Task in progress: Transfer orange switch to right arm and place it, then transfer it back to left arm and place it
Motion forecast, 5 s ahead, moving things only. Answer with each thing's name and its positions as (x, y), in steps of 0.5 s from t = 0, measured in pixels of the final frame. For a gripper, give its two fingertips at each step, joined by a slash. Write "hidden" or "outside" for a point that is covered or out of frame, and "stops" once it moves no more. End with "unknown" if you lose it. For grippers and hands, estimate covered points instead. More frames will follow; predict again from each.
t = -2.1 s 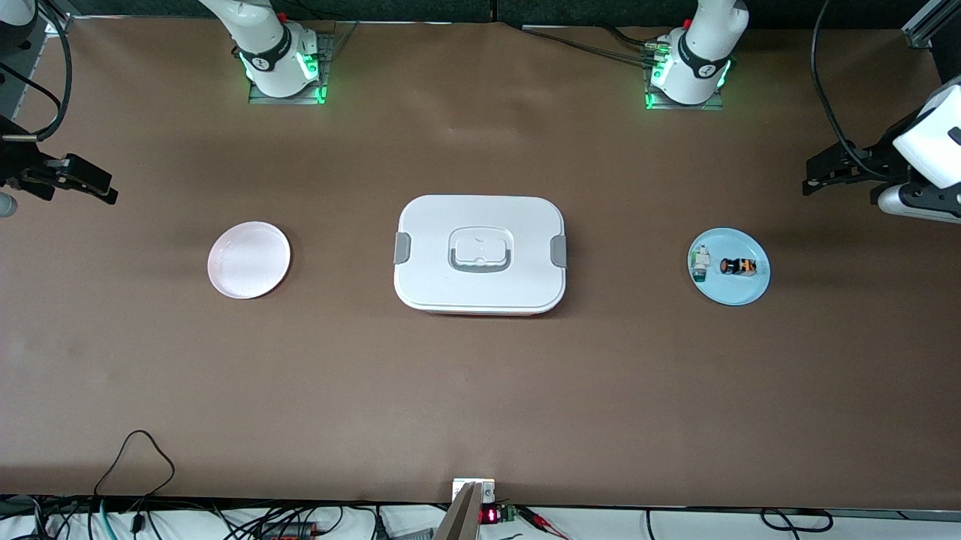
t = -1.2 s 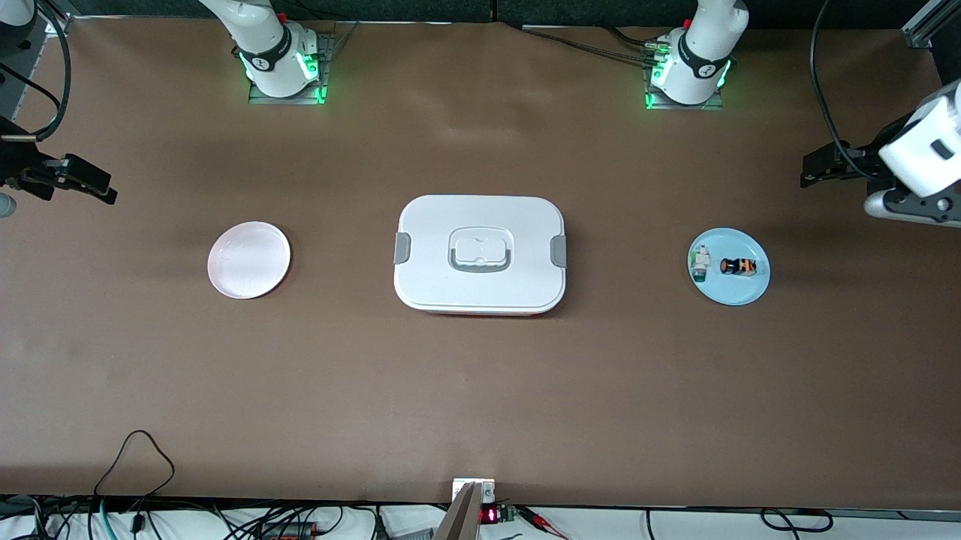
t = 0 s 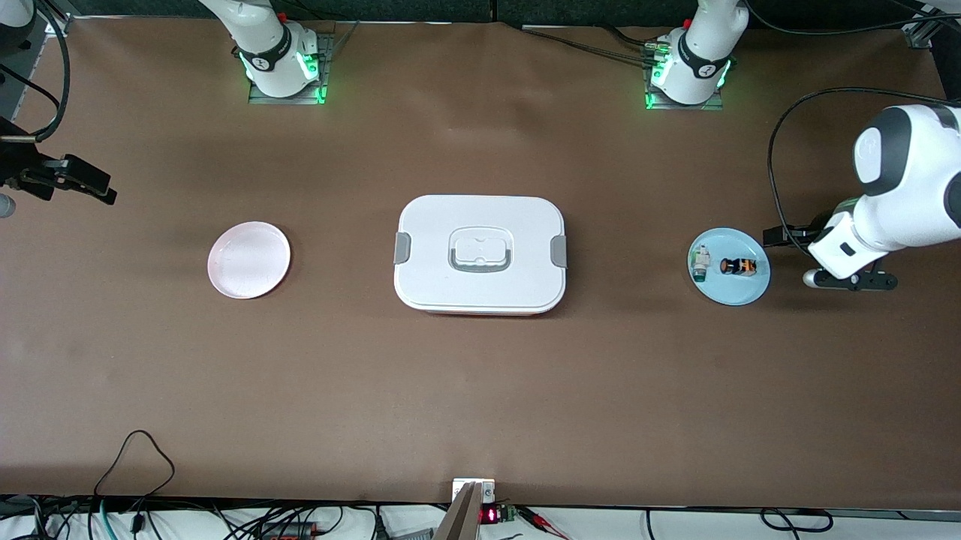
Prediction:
orange switch: (739, 267) (739, 267) (739, 267) (739, 267) (739, 267) (736, 263) (730, 254) (709, 233) (652, 183) (596, 147) (540, 111)
robot's left gripper: (766, 243)/(812, 245) (754, 246)/(796, 247) (739, 257)/(778, 257) (727, 265)/(764, 264) (720, 268)/(757, 267) (721, 267)/(749, 266) (717, 263)/(745, 264) (704, 234)/(734, 232) (641, 179)/(672, 165) (574, 124)/(603, 99) (510, 108)/(534, 72)
robot's right gripper: (53, 195)/(111, 199) (53, 195)/(111, 199) (53, 195)/(111, 199) (54, 195)/(111, 199) (56, 192)/(113, 197) (56, 192)/(113, 197) (57, 193)/(114, 197) (57, 193)/(114, 198) (58, 194)/(114, 198) (125, 200)/(163, 198) (206, 210)/(223, 202)

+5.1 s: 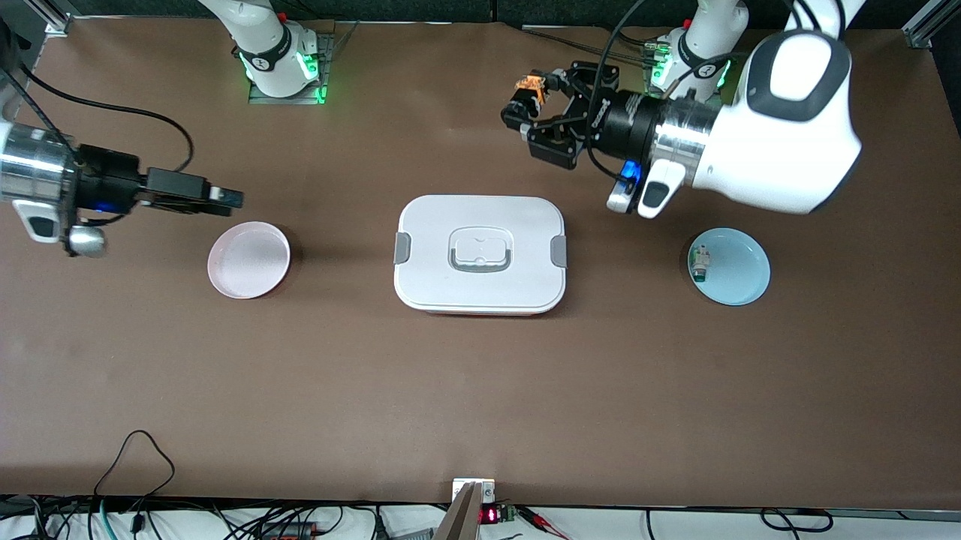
orange switch: (524, 100) (502, 120) (480, 140) (478, 142) (479, 144) stops
robot's left gripper: (506, 118)/(530, 80) (487, 147)/(506, 102) (468, 166)/(482, 117) (464, 167)/(478, 118) (465, 169)/(479, 120) (468, 171)/(480, 122) (468, 172)/(481, 122) (468, 172)/(481, 122) (468, 173)/(481, 124) (468, 174)/(481, 124) (472, 182)/(489, 117)
robot's right gripper: (233, 210)/(244, 202) (299, 209)/(296, 193) (357, 195)/(343, 175) (419, 170)/(403, 146) (453, 152)/(434, 129) (483, 146)/(467, 123) (488, 146)/(476, 126) (490, 143)/(479, 125) (492, 148)/(487, 136) (492, 148)/(487, 137) (491, 157)/(486, 146)

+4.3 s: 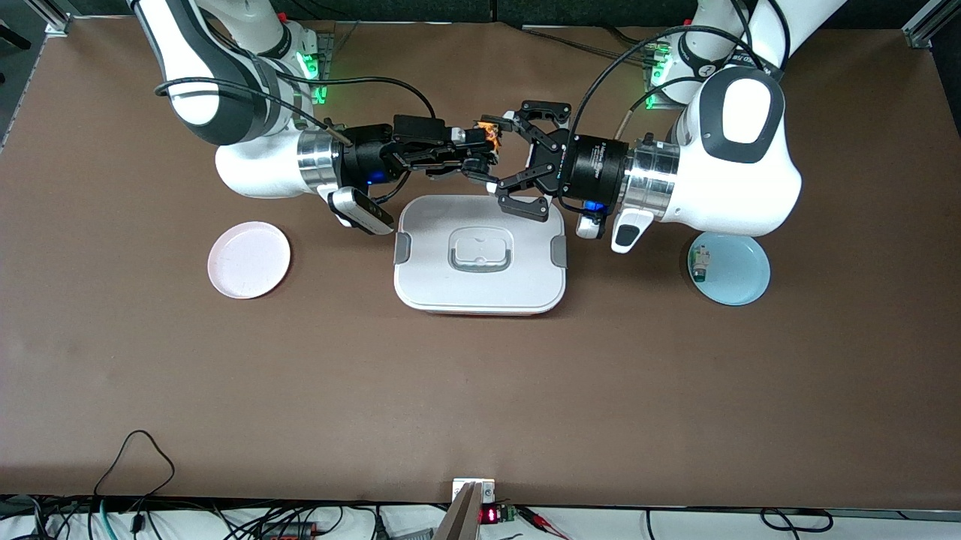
orange switch: (482, 149) (483, 149) (485, 150) (475, 152) (447, 180) (397, 206) (333, 230) (282, 246) hidden hidden hidden
robot's left gripper: (468, 174)/(481, 124) (472, 182)/(488, 118) (473, 181)/(492, 120) (501, 155)/(532, 122) (516, 136)/(556, 123) (543, 148)/(587, 146) (650, 175)/(698, 188) (710, 158)/(768, 167) (763, 185)/(823, 185) (775, 188)/(835, 187) (757, 183)/(817, 179)
robot's right gripper: (492, 148)/(487, 137) (491, 155)/(486, 143) (490, 157)/(485, 145) (478, 161)/(473, 149) (451, 185)/(445, 173) (406, 213)/(407, 202) (319, 241)/(328, 228) (261, 253)/(272, 239) (222, 266)/(227, 250) stops

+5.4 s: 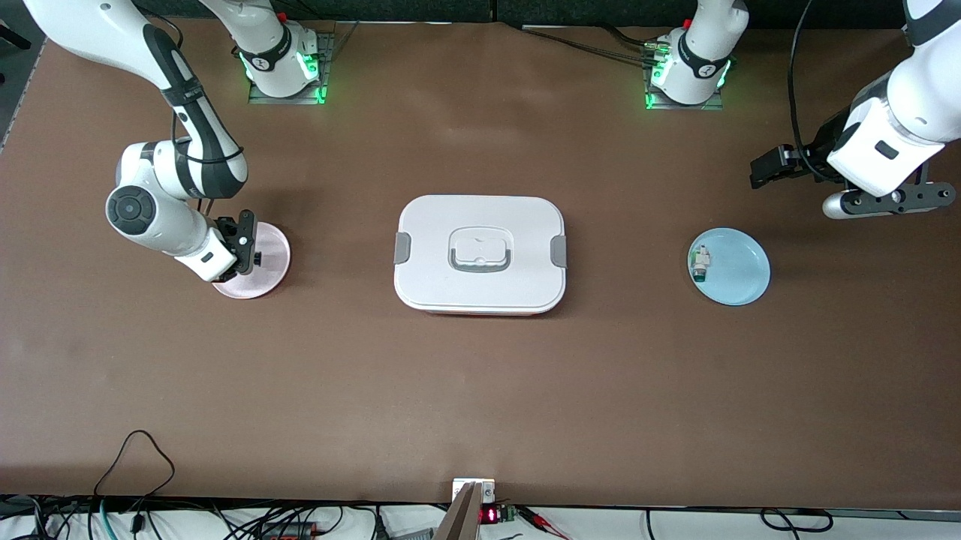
robot's left gripper: (754, 183)/(812, 177) (764, 176)/(822, 169) (763, 176)/(821, 172) (769, 180)/(829, 179) (796, 186)/(856, 183) (803, 187)/(864, 184) (796, 186)/(858, 184) stops
robot's right gripper: (239, 266)/(241, 253) (243, 271)/(246, 250) (218, 283)/(227, 243) (191, 294)/(212, 252) (158, 273)/(205, 248) (137, 241)/(193, 238) (49, 224)/(106, 232) (26, 207)/(87, 214) (43, 201)/(100, 209) (40, 181)/(98, 191) (33, 180)/(93, 189)

